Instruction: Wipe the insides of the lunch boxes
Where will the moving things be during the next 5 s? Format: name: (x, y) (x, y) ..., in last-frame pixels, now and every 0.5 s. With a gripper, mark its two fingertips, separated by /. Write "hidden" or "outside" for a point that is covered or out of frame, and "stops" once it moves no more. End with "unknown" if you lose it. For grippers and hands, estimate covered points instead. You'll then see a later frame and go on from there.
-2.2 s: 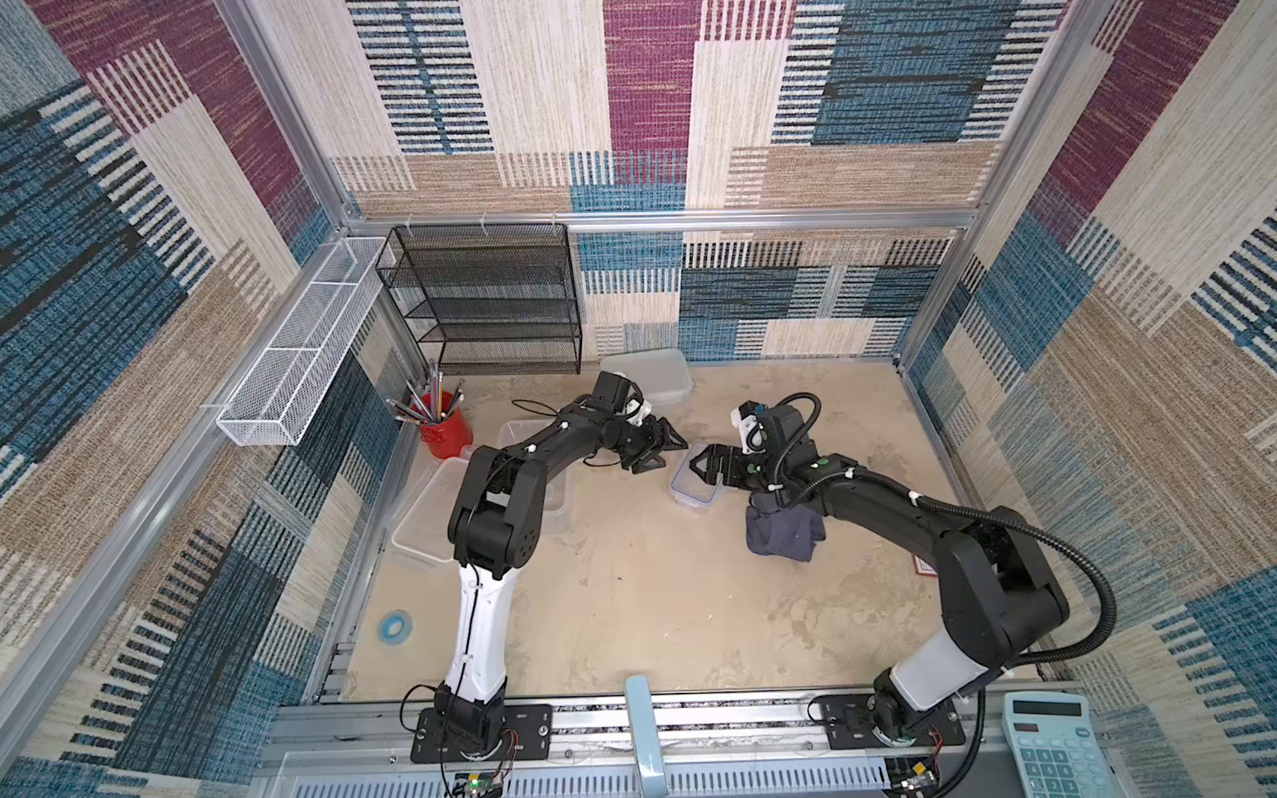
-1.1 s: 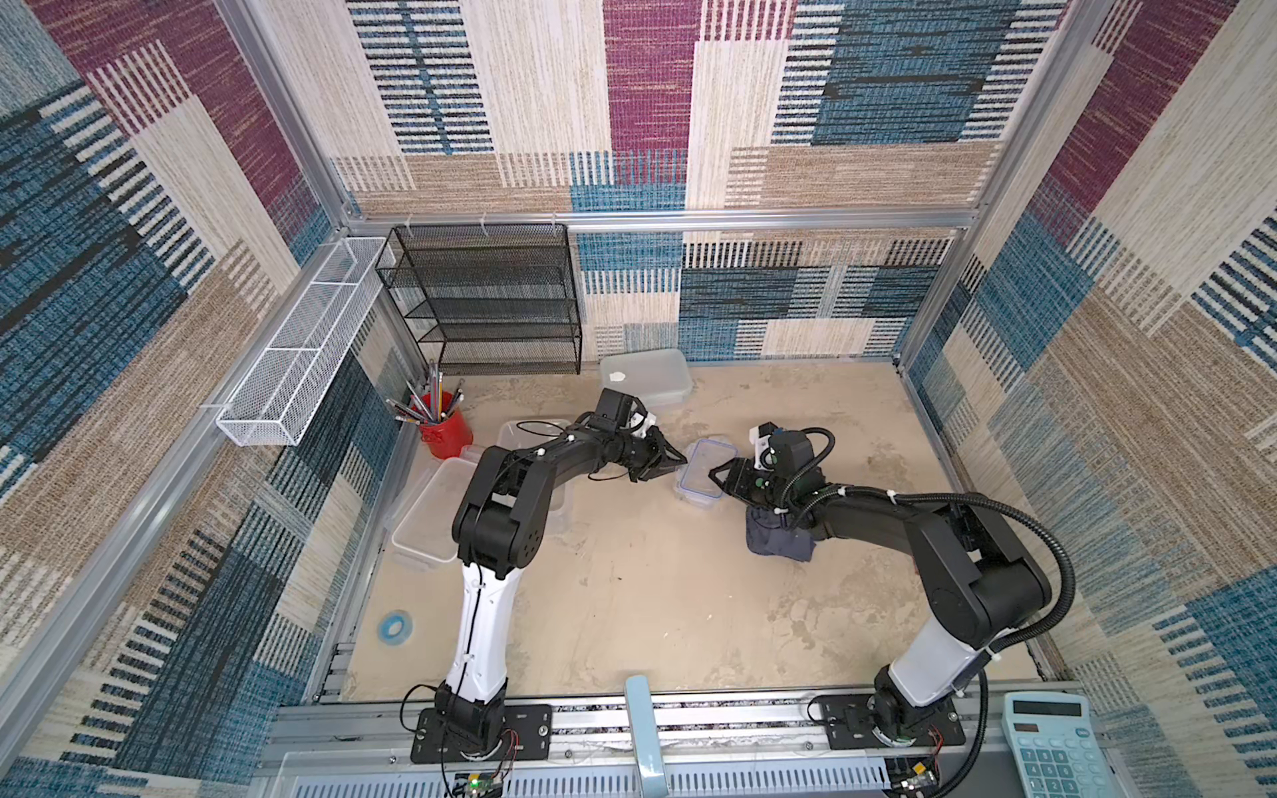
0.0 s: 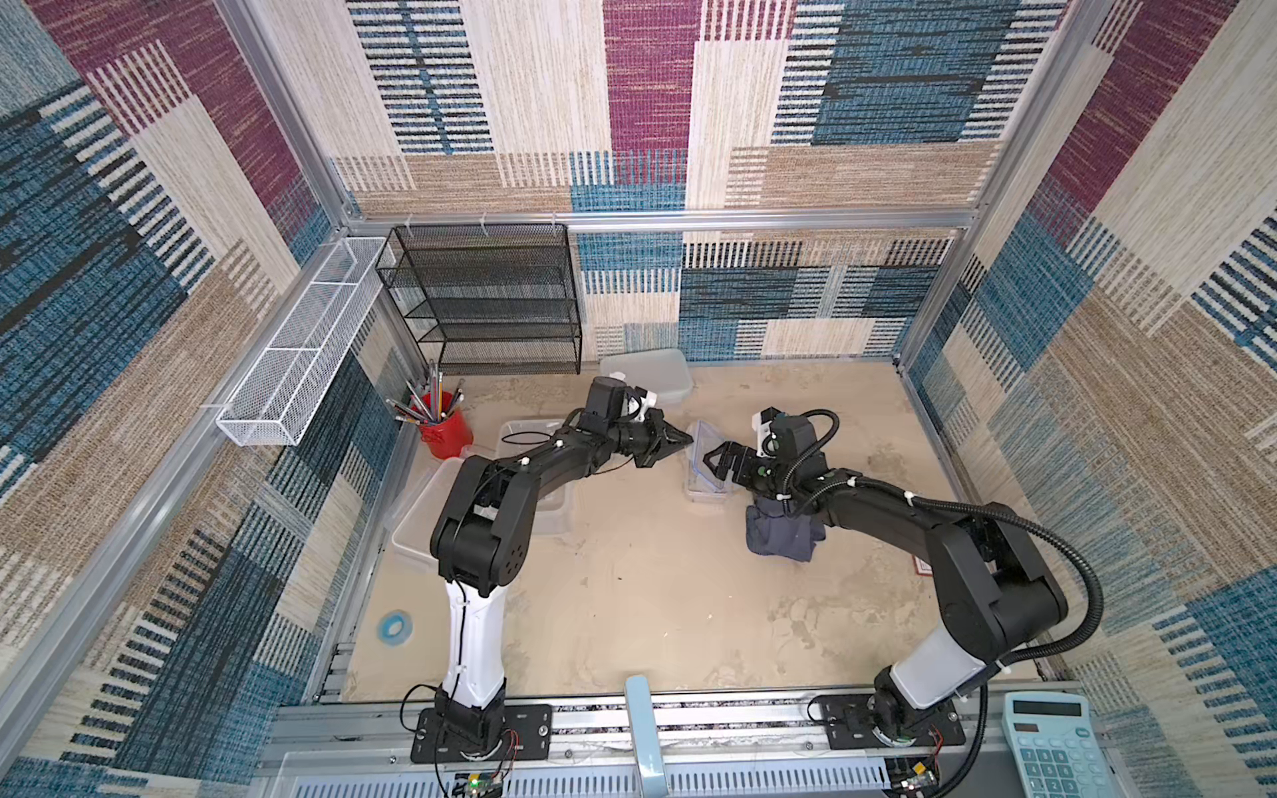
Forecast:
small blue-rimmed lid: (706, 455) (688, 419) (595, 471) (589, 489) stops
dark blue-grey cloth: (784, 521) (784, 521) (784, 521) (784, 521) (784, 516) (782, 508) (778, 493) (769, 446) (743, 410) (714, 427) (705, 443)
robot's left gripper: (692, 440)/(692, 440) (682, 402)/(682, 401) (605, 455)/(607, 455) (609, 479)/(612, 479) (608, 469)/(634, 468) (663, 463)/(684, 454) (681, 465)/(696, 457) (686, 464)/(693, 461) stops
robot's right gripper: (705, 458)/(739, 472) (709, 449)/(745, 463) (714, 447)/(750, 460) (717, 449)/(754, 462) (722, 450)/(760, 462) (762, 475)/(808, 487) (774, 502)/(775, 502) (769, 405)/(773, 405) (742, 361)/(745, 361) (703, 394)/(705, 394) (702, 463)/(705, 462)

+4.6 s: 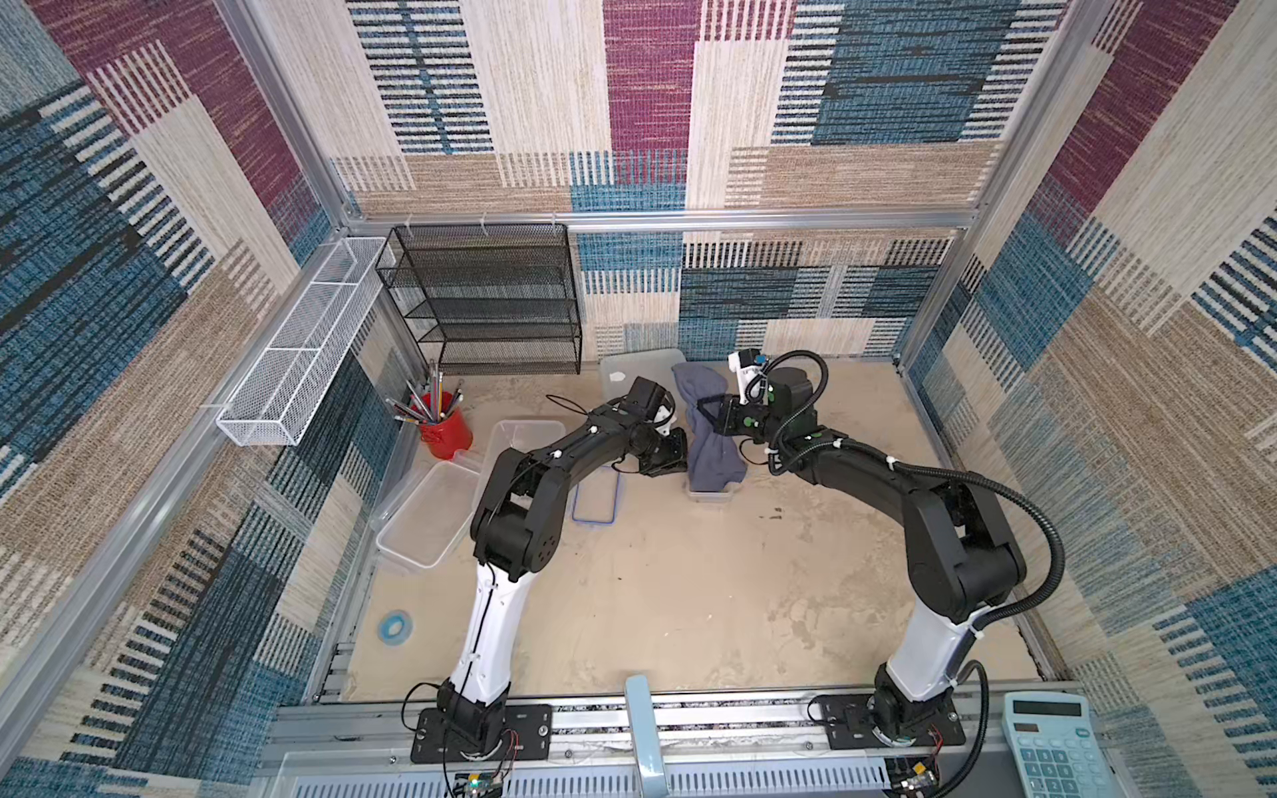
small clear lunch box: (708, 469) (703, 471) (698, 473) (695, 475) (697, 480) (696, 487) (697, 488) (699, 490) stops
dark blue-grey cloth: (710, 433) (704, 444) (697, 455) (693, 463) (694, 468) (694, 476) (697, 478) (701, 482) stops
robot's left gripper: (691, 466)/(694, 465) (686, 470)/(689, 468) (682, 477)/(685, 476) (679, 478)/(682, 477) (676, 480)/(679, 479) (678, 486)/(681, 485) (680, 491)/(683, 490) stops
robot's right gripper: (698, 402)/(700, 402) (702, 469)/(705, 468) (680, 481)/(683, 480) (683, 469)/(687, 469) (693, 476)/(697, 476) (683, 494)/(687, 493) (680, 469)/(683, 469) (704, 473)/(708, 472) (683, 508)/(687, 507) (671, 493)/(675, 493) (692, 468)/(696, 468)

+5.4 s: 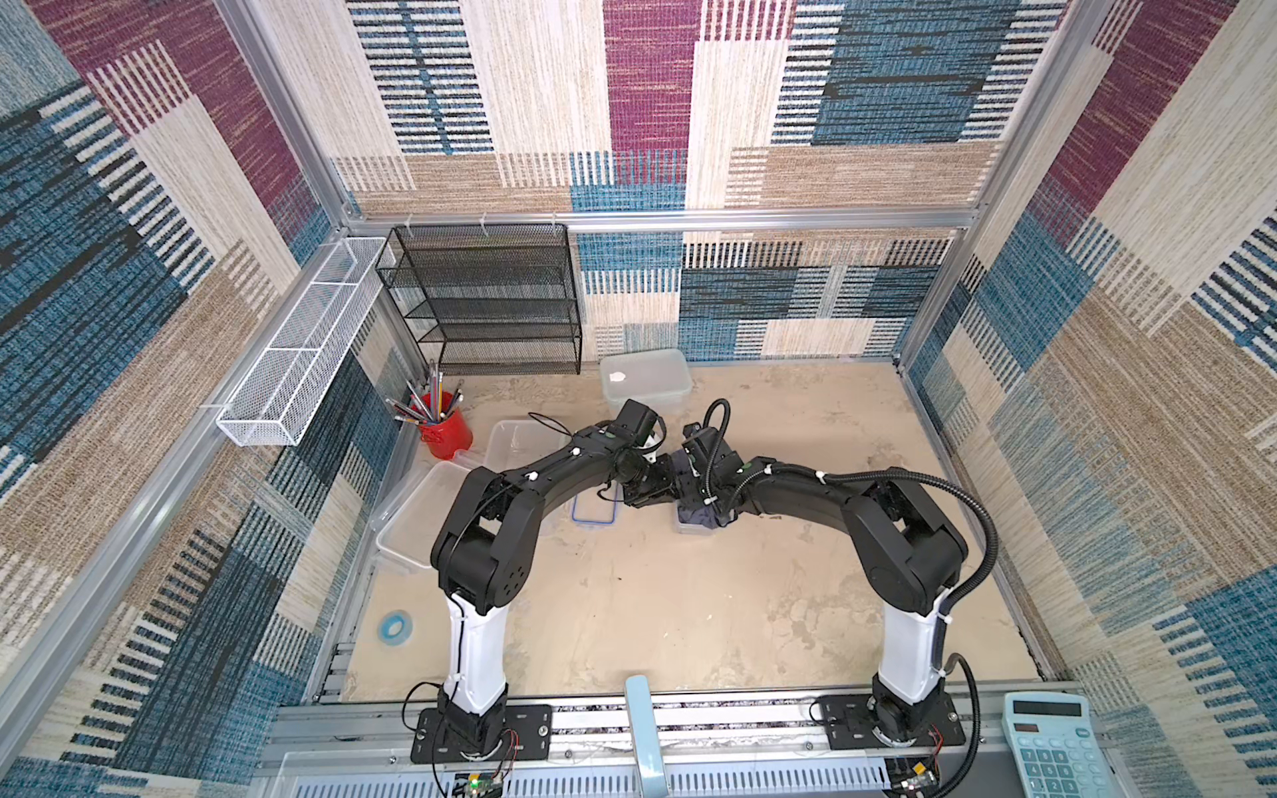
small clear lunch box: (694, 499) (692, 499) (688, 497) (678, 487) (691, 464) (724, 417) (730, 415) stops
dark blue-grey cloth: (696, 491) (721, 465) (754, 452) (805, 481) (786, 491) stops
robot's left gripper: (675, 496)/(678, 494) (670, 502)/(674, 501) (665, 502)/(668, 501) (657, 499)/(659, 498) (668, 473)/(670, 472) (707, 426)/(709, 425) (716, 418)/(718, 417) (717, 419)/(730, 412) (716, 381)/(733, 374) (544, 427)/(566, 423) (447, 562)/(465, 546)
robot's right gripper: (696, 487)/(700, 485) (694, 454)/(697, 454) (752, 414)/(756, 414) (786, 438)/(815, 439) (798, 430)/(852, 431) (792, 445)/(845, 448) (786, 441)/(838, 446) (789, 444)/(841, 451) (781, 438)/(831, 446) (748, 430)/(790, 435) (726, 432)/(765, 435)

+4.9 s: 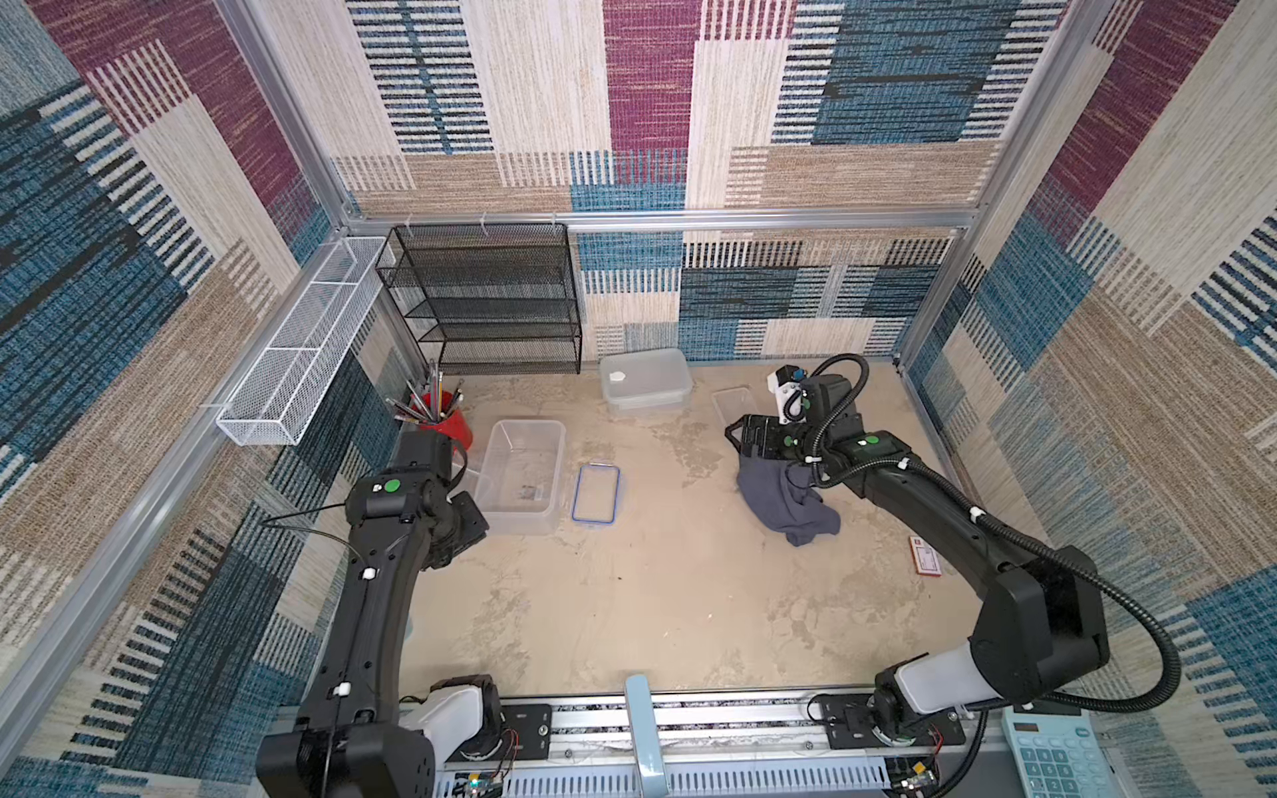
small blue-rimmed lid: (597, 493) (597, 493) (597, 493) (597, 493) (597, 493) (597, 493) (599, 493) (614, 493) stops
large clear lunch box: (521, 475) (521, 475) (521, 475) (521, 475) (521, 475) (521, 475) (524, 475) (544, 477) stops
large clear lid: (429, 513) (429, 513) (429, 513) (429, 513) (429, 513) (429, 513) (436, 513) (456, 513) stops
robot's left gripper: (452, 548)/(473, 535) (436, 577)/(446, 556) (407, 564)/(416, 542) (394, 578)/(413, 539) (393, 589)/(412, 558) (393, 585)/(407, 563) (405, 561)/(405, 561) (432, 557)/(432, 556) (438, 569)/(453, 546) (452, 524)/(472, 494) (566, 419)/(592, 402)
robot's right gripper: (727, 432)/(766, 434) (726, 430)/(766, 433) (727, 427)/(767, 430) (727, 426)/(766, 430) (727, 429)/(766, 433) (728, 428)/(767, 432) (728, 430)/(767, 435) (729, 437)/(768, 442) (730, 438)/(770, 443) (698, 395)/(735, 395) (690, 346)/(721, 348)

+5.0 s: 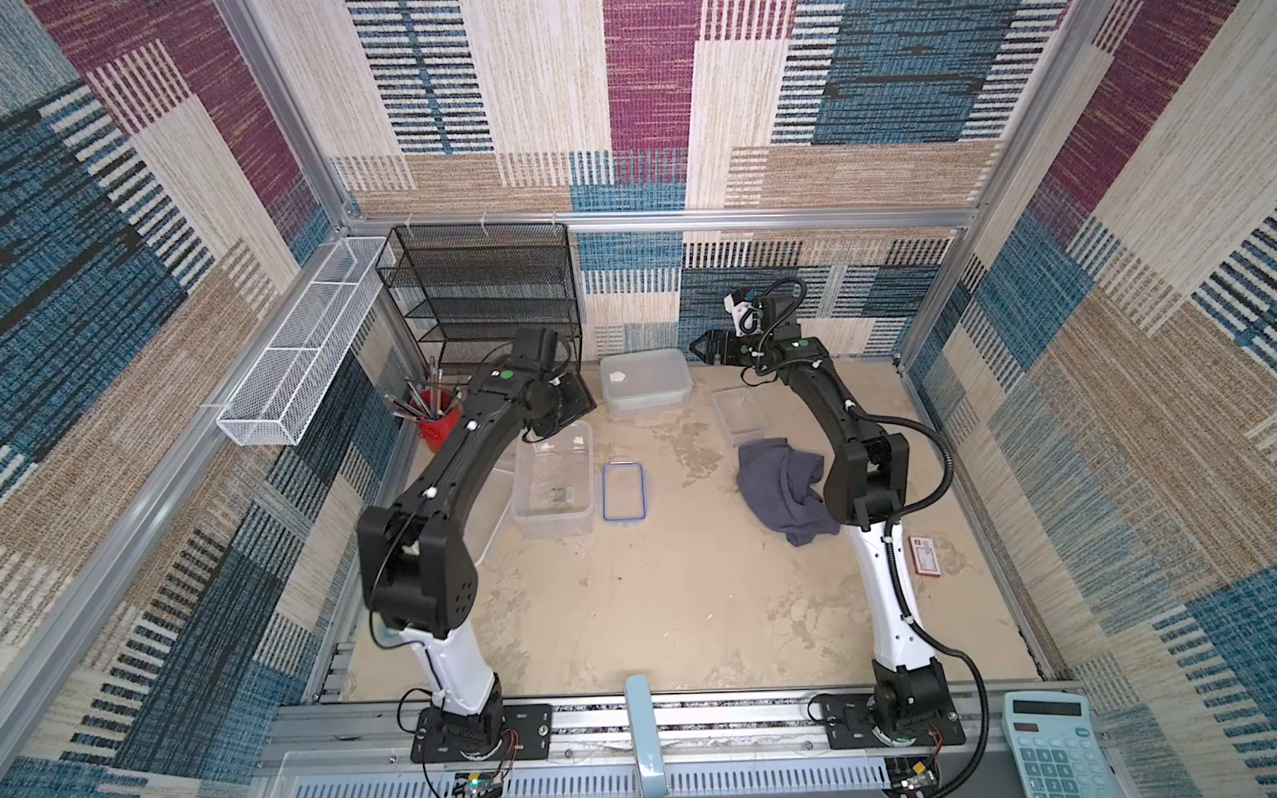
lunch box with pale green lid: (646, 381) (646, 381) (646, 381) (649, 378) (654, 379) (658, 386) (656, 399) (651, 409) (646, 409) (661, 409) (674, 413)
robot's left gripper: (566, 419)/(592, 402) (604, 392)/(631, 381) (596, 386)/(624, 376) (602, 382)/(628, 370) (614, 378)/(639, 367) (618, 389)/(641, 380) (615, 404)/(638, 396) (608, 411)/(631, 404) (601, 413)/(625, 406) (627, 408)/(650, 403) (633, 414)/(656, 407)
robot's right gripper: (690, 346)/(721, 348) (681, 349)/(706, 353) (679, 350)/(701, 356) (678, 355)/(699, 363) (678, 356)/(696, 364) (680, 365)/(695, 372) (673, 387)/(694, 392) (664, 405)/(688, 409) (656, 409)/(679, 413) (687, 408)/(707, 414) (690, 414)/(713, 422)

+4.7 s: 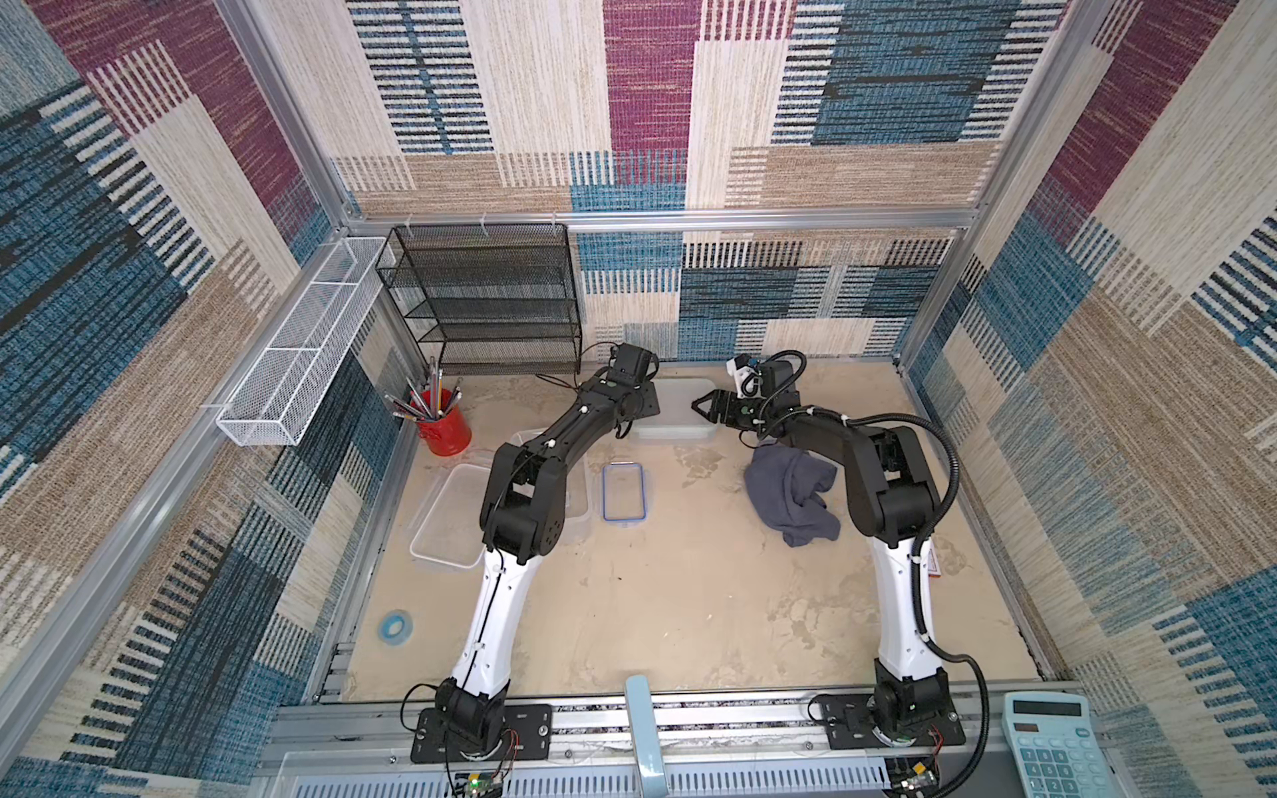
robot's right gripper: (692, 409)/(712, 414) (692, 416)/(715, 428) (701, 410)/(716, 433) (699, 396)/(719, 420) (696, 399)/(722, 420) (697, 391)/(724, 412) (702, 408)/(725, 433) (709, 400)/(726, 427) (709, 395)/(721, 421) (703, 382)/(721, 409) (700, 387)/(716, 413)

